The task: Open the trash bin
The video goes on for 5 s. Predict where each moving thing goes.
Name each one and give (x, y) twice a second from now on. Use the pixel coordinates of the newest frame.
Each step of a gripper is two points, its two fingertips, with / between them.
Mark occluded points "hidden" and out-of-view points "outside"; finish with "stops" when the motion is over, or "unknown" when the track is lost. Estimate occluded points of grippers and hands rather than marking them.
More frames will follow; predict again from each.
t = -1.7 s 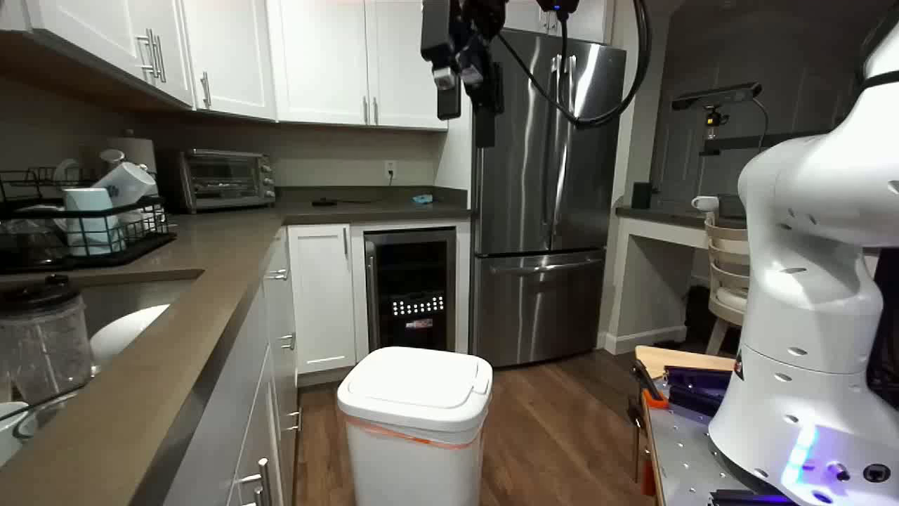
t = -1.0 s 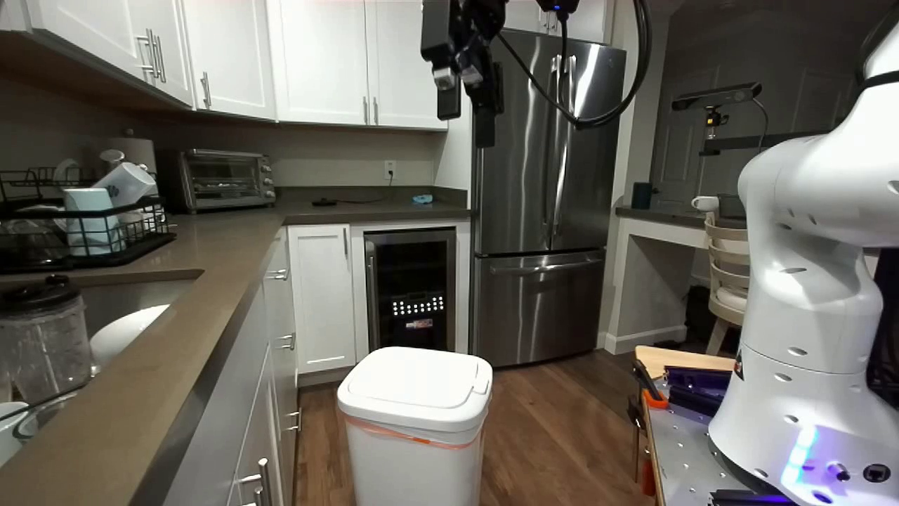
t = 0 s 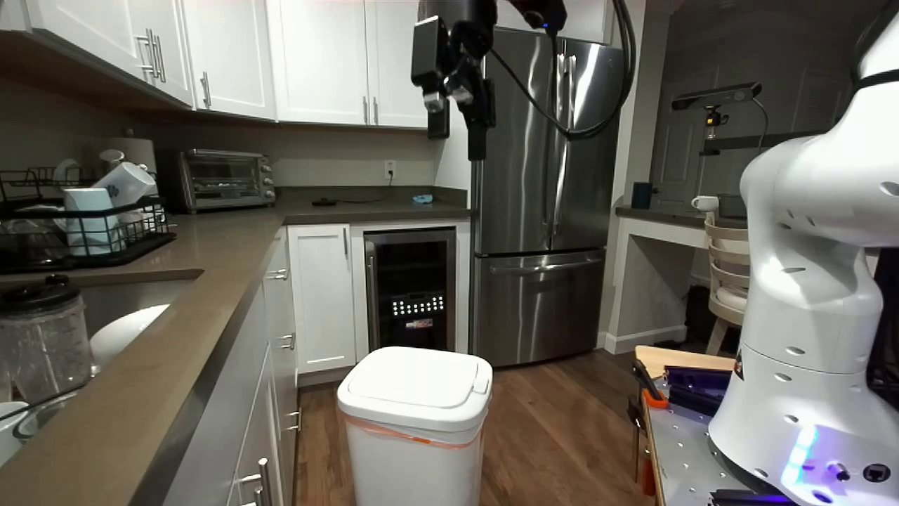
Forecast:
gripper: (477, 160)/(440, 142) (458, 213)/(425, 214) (468, 236)/(441, 243) (483, 248)/(459, 255) (483, 248)/(459, 255) (478, 259)/(458, 265) (469, 271)/(452, 279) (453, 278)/(437, 285) (449, 300)/(430, 303) (438, 316)/(417, 319) (444, 318)/(424, 319)

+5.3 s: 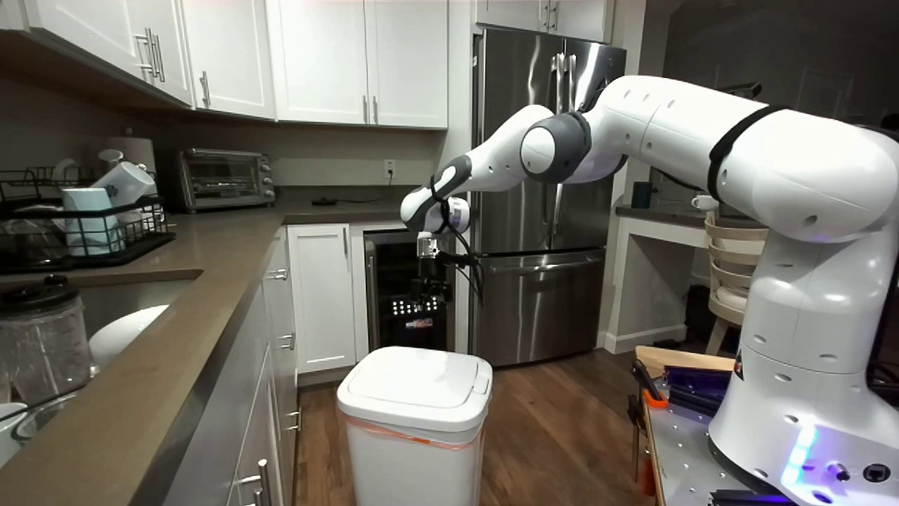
gripper: (443, 319)/(423, 320) (446, 328)/(426, 333) (483, 355)/(463, 367) (506, 352)/(486, 365) (502, 357)/(482, 371) (505, 364)/(483, 377) (502, 372)/(481, 386) (512, 360)/(490, 373) (518, 347)/(496, 359) (514, 354)/(491, 363) (504, 363)/(482, 372)

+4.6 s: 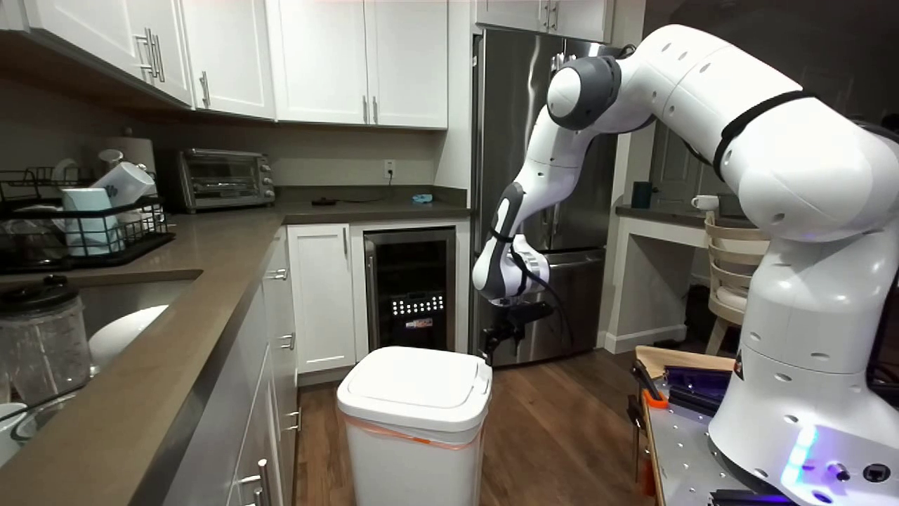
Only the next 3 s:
white trash bin lid: (413, 377) (413, 377) (413, 376) (413, 375) (413, 371) (398, 355) (367, 336)
gripper: (513, 356)/(490, 365) (503, 364)/(480, 373) (503, 371)/(481, 380) (506, 377)/(483, 386) (505, 381)/(483, 389) (512, 361)/(490, 369) (520, 336)/(498, 344)

